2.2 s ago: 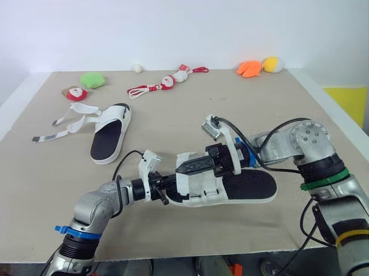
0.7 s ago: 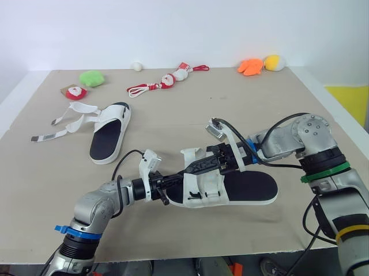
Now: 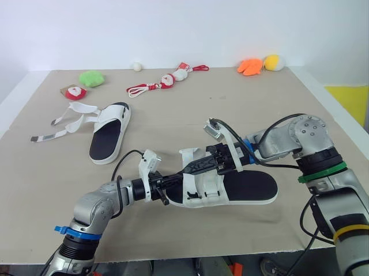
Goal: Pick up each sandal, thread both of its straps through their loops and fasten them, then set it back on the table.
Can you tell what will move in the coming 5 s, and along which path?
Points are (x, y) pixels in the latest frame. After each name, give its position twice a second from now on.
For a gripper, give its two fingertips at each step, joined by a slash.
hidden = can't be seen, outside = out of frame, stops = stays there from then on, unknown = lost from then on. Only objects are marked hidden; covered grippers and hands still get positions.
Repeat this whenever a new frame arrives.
white and black sandal: (220, 183) (220, 184) (220, 184) (220, 185) (220, 185) (220, 186) (220, 187) (220, 187) (220, 186) (217, 182) (212, 179)
right gripper: (182, 171)/(184, 170) (188, 175)/(189, 172) (187, 173)/(189, 171) (186, 177)/(187, 174) (186, 181)/(187, 178) (184, 186)/(185, 183) (187, 192)/(189, 189) (191, 213)/(198, 185) (221, 232)/(223, 209) (200, 225)/(209, 207) (192, 218)/(202, 207)

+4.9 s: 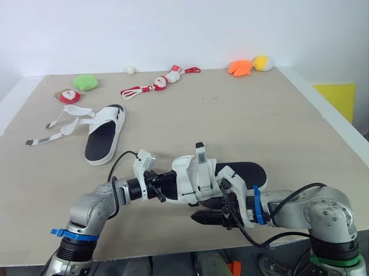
white and black sandal: (211, 179) (216, 182) stops
right gripper: (191, 216)/(202, 204) (198, 223)/(201, 219) (206, 233)/(208, 231) (216, 240)/(213, 208) (217, 237)/(214, 208) (214, 231)/(214, 216) (212, 226)/(214, 224) (204, 222)/(211, 227) (196, 219)/(208, 228) (194, 227)/(199, 230) (189, 216)/(191, 219)

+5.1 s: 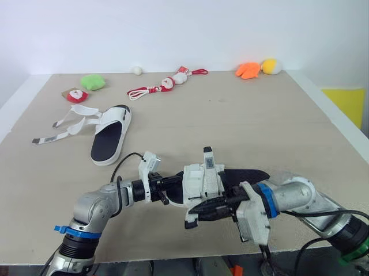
left gripper: (190, 177)/(190, 181) (190, 176)/(190, 180) (191, 174)/(191, 178) (191, 173)/(191, 177) (191, 173)/(191, 177) (191, 173)/(191, 177) (192, 172)/(192, 176) (192, 171)/(192, 175) (194, 173)/(194, 177) (193, 171)/(193, 176) (184, 154)/(192, 167)
right gripper: (188, 212)/(190, 216) (178, 175)/(180, 173) (179, 164)/(181, 162) (181, 159)/(183, 157) (185, 158)/(186, 156) (188, 157)/(190, 155) (190, 157)/(192, 155) (191, 157)/(193, 156) (189, 142)/(202, 133) (210, 142)/(221, 118) (231, 153)/(238, 148)

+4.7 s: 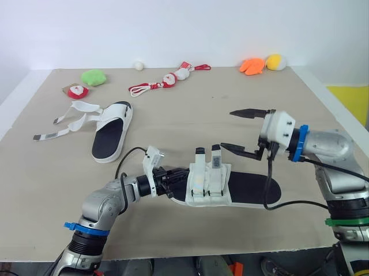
white and black sandal: (223, 185) (222, 186) (220, 186) (220, 185) (239, 151) (280, 109) (300, 128) (302, 135) stops
left gripper: (193, 170)/(193, 175) (179, 143)/(191, 161) (186, 147)/(198, 172) (187, 147)/(198, 172) (186, 141)/(199, 166) (186, 132)/(200, 156) (184, 130)/(199, 153) (171, 126)/(186, 147) (146, 118)/(159, 136) (120, 110)/(133, 125) (108, 105)/(118, 117)
right gripper: (220, 144)/(229, 113) (238, 159)/(244, 172) (228, 169)/(234, 189) (215, 173)/(220, 186) (233, 144)/(236, 148) (274, 100)/(275, 105) (300, 112)/(295, 121) (292, 112)/(283, 122) (251, 112)/(250, 111) (211, 111)/(216, 99) (186, 111)/(196, 93)

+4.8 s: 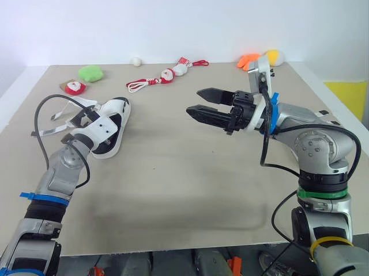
white and black sandal: (110, 126) (110, 126) (132, 135) (167, 149) (181, 156) (172, 162) (164, 166) (165, 168) (164, 167) (162, 167) (155, 168)
left gripper: (104, 105)/(117, 118) (113, 107)/(119, 114) (138, 117)/(139, 122) (174, 134)/(172, 139) (189, 148)/(187, 152) (180, 157)/(178, 160) (172, 160)/(171, 163) (174, 146)/(170, 170) (159, 125)/(167, 154) (141, 113)/(159, 136) (131, 121)/(149, 135)
right gripper: (186, 110)/(197, 93) (185, 112)/(195, 94) (196, 117)/(203, 98) (215, 125)/(217, 105) (226, 143)/(226, 122) (225, 156)/(226, 133) (222, 160)/(222, 137) (219, 159)/(220, 136) (209, 161)/(211, 155) (200, 164)/(203, 165) (189, 160)/(192, 162)

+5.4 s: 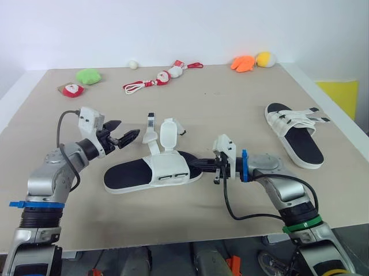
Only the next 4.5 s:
left gripper: (121, 121)/(140, 130) (136, 134)/(147, 133) (147, 124)/(148, 133) (150, 122)/(149, 129) (160, 122)/(160, 125) (167, 135)/(167, 138) (164, 150)/(163, 154) (150, 150)/(152, 169) (126, 139)/(133, 165) (139, 178)/(144, 200)
right gripper: (186, 163)/(187, 164) (179, 163)/(180, 166) (178, 163)/(179, 166) (177, 164)/(178, 167) (177, 166)/(178, 169) (177, 167)/(179, 171) (177, 167)/(178, 170) stops

